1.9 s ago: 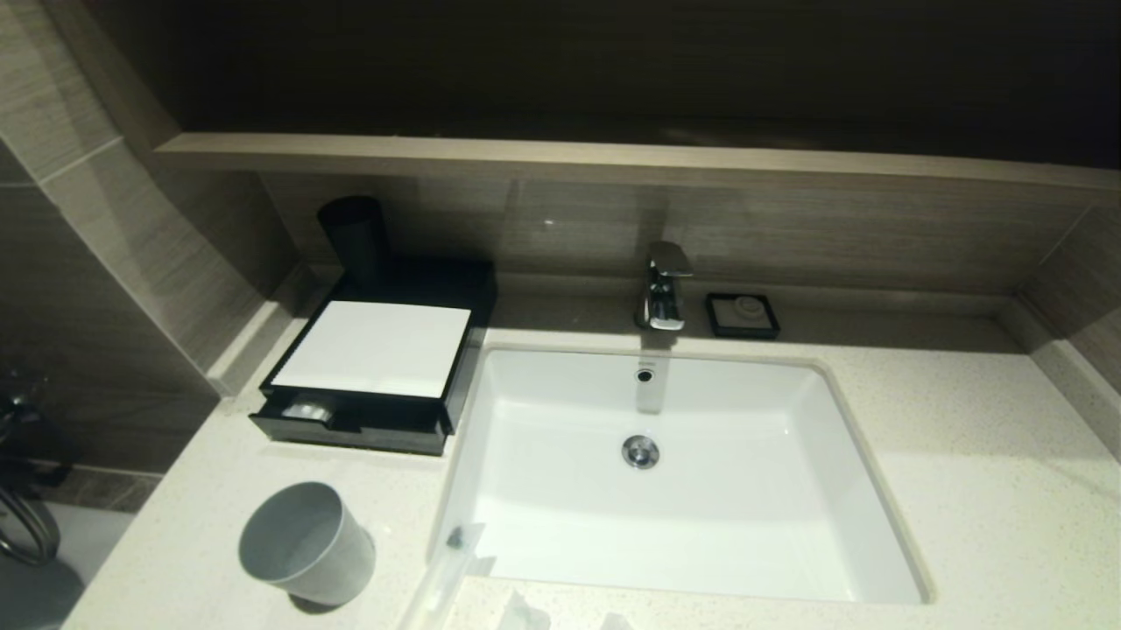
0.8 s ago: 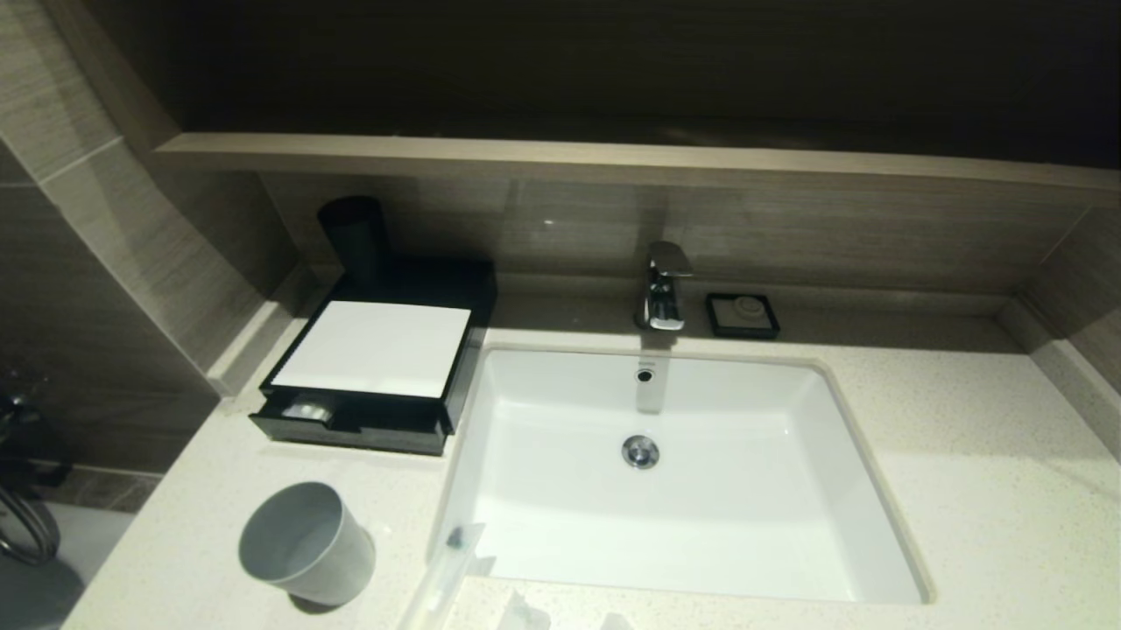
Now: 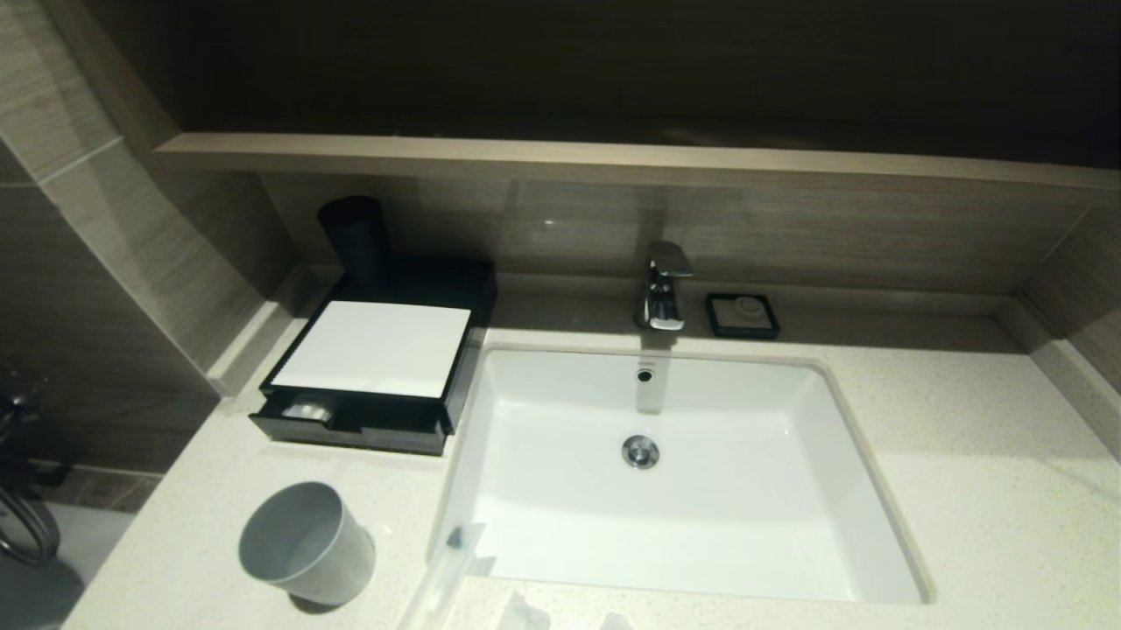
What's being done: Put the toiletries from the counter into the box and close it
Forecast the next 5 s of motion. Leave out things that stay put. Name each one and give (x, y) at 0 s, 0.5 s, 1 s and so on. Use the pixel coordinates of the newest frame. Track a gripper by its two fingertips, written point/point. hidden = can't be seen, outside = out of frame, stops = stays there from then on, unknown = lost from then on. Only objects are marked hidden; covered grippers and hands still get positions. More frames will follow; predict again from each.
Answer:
gray plastic cup: (306, 544) (306, 544) (306, 544) (306, 544) (306, 544) (306, 544) (306, 544) (306, 544) (305, 543) (305, 536) (286, 501)
robot's left gripper: outside outside (65, 616)/(68, 617) (156, 590)/(159, 591) (179, 579)/(182, 579) (197, 544)/(223, 551) (190, 528)/(265, 548) (201, 517)/(291, 540) (223, 510)/(309, 530) (271, 517)/(273, 518) (257, 510)/(260, 511)

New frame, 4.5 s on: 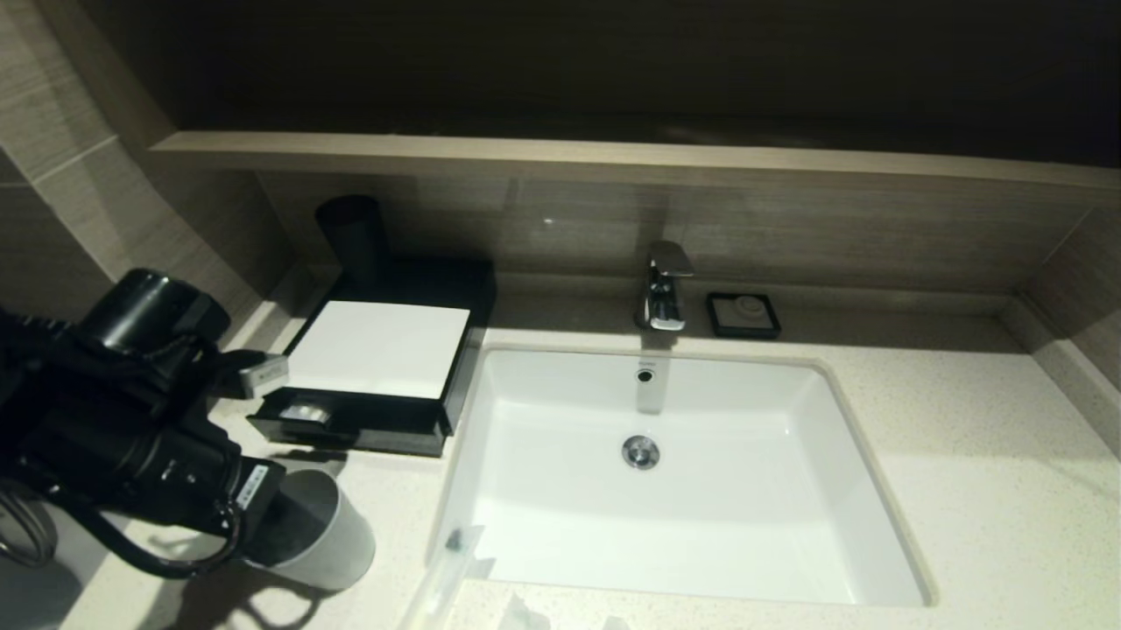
gray plastic cup: (306, 530) (285, 499) (269, 461) (294, 389) (319, 363) (336, 346) (353, 328) (365, 317) stops
robot's left gripper: (271, 517)/(273, 517) (255, 509)/(258, 510) (226, 445)/(230, 446) (254, 372)/(257, 373) (284, 355)/(288, 355) (320, 330)/(322, 330) (325, 303)/(328, 304) (333, 305)/(336, 305) stops

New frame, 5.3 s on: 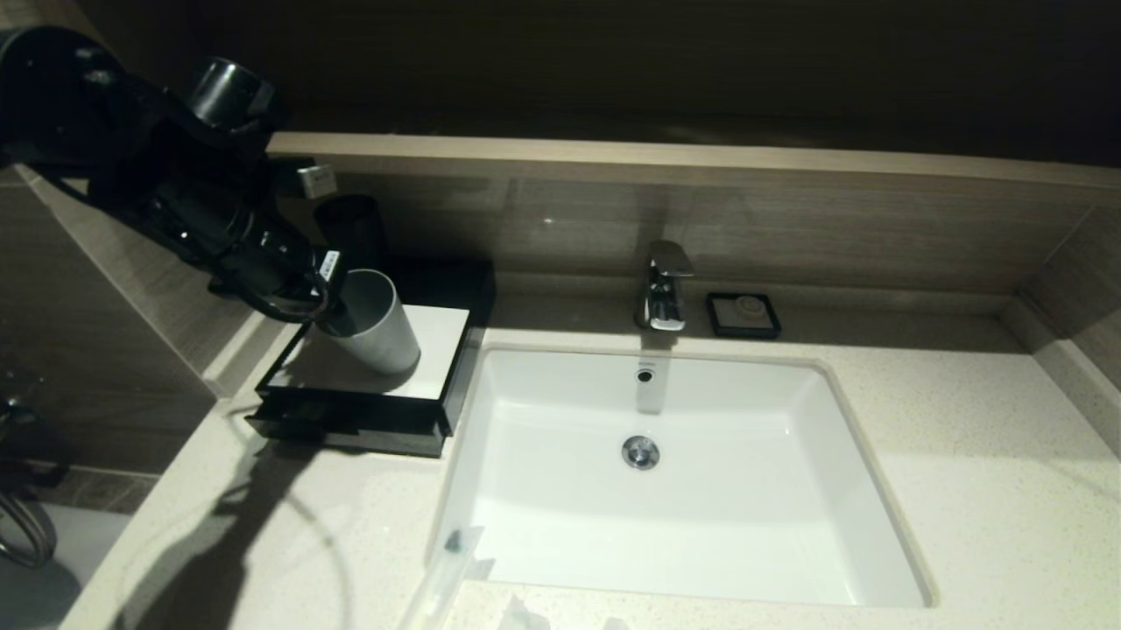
robot's left gripper: (333, 311)/(336, 312) (336, 314)/(339, 314) (337, 314)/(340, 314) (337, 312)/(340, 313) (335, 312)/(344, 314) (315, 304)/(372, 311) (303, 265)/(383, 268) (283, 268)/(342, 271) (303, 355)/(306, 355) (300, 383)/(303, 383) (312, 397)/(314, 397)

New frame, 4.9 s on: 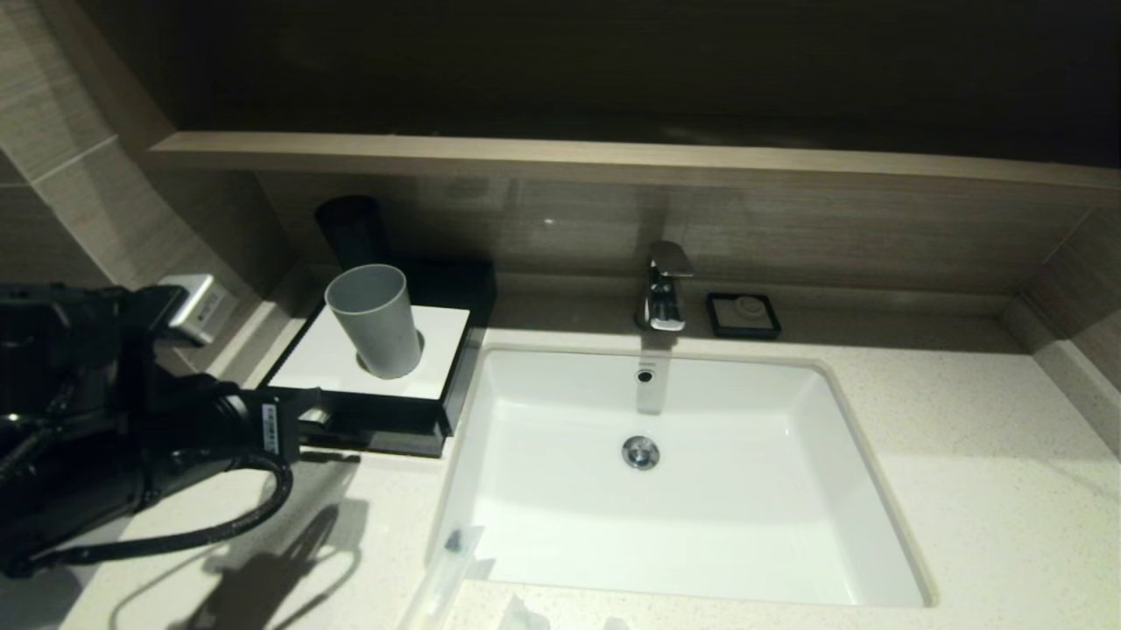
robot's left gripper: (308, 397)/(311, 397) (336, 397)/(338, 397) (320, 394)/(369, 398) (315, 367)/(390, 372) (324, 355)/(407, 361) (338, 336)/(422, 341) (347, 338)/(430, 343) (349, 342)/(431, 348) stops

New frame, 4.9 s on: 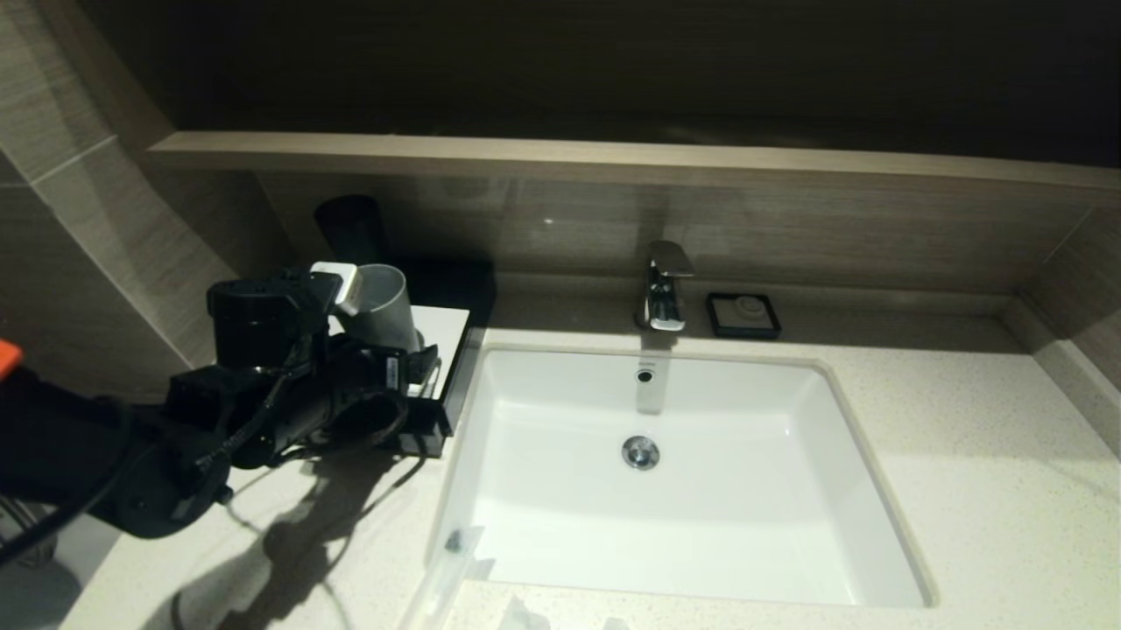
gray plastic cup: (375, 320) (375, 320) (378, 317) (376, 291) (389, 278) (397, 278) (403, 278) (409, 275) (413, 272) (416, 268) (417, 263)
robot's left gripper: (351, 341)/(433, 352) (360, 343)/(425, 353) (367, 344)/(416, 351) (365, 318)/(415, 323) (377, 306)/(425, 312) (384, 306)/(431, 311) (391, 302)/(438, 306) (397, 300)/(443, 304) (401, 297)/(446, 301) (404, 295)/(448, 298) (407, 289)/(451, 291)

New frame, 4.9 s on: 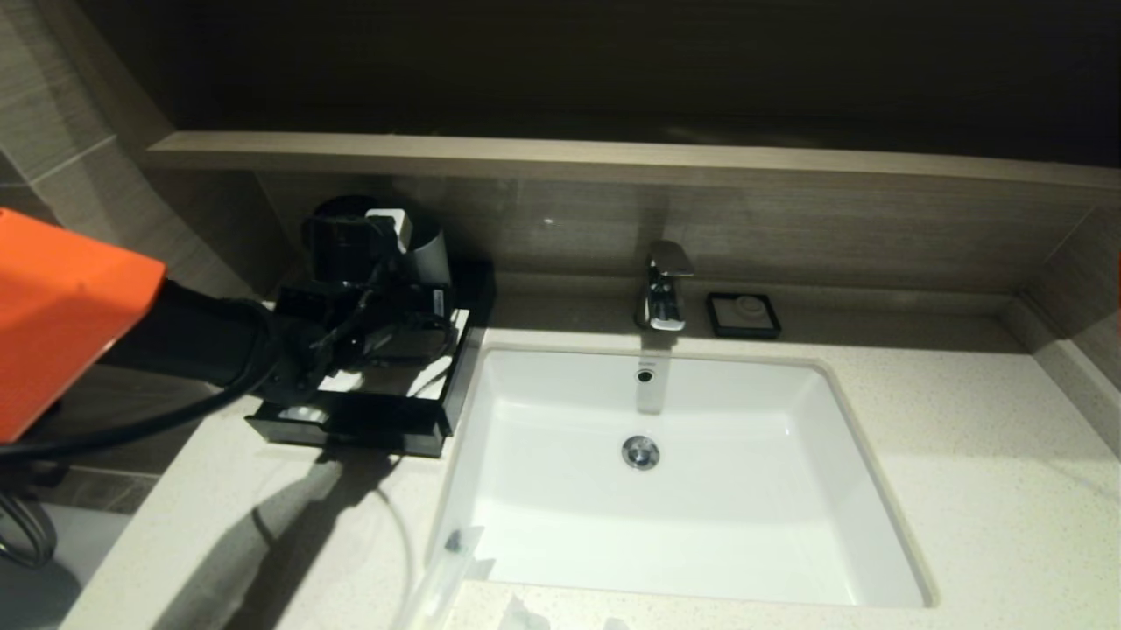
robot's left gripper: (406, 291)/(450, 293) (408, 289)/(451, 291) (408, 284)/(452, 285) (410, 280)/(453, 281) (414, 276)/(457, 277) (419, 274)/(462, 275) (422, 274)/(464, 276) (423, 276)/(465, 278) (420, 276)/(468, 279) (411, 267)/(474, 270) (391, 254)/(465, 256)

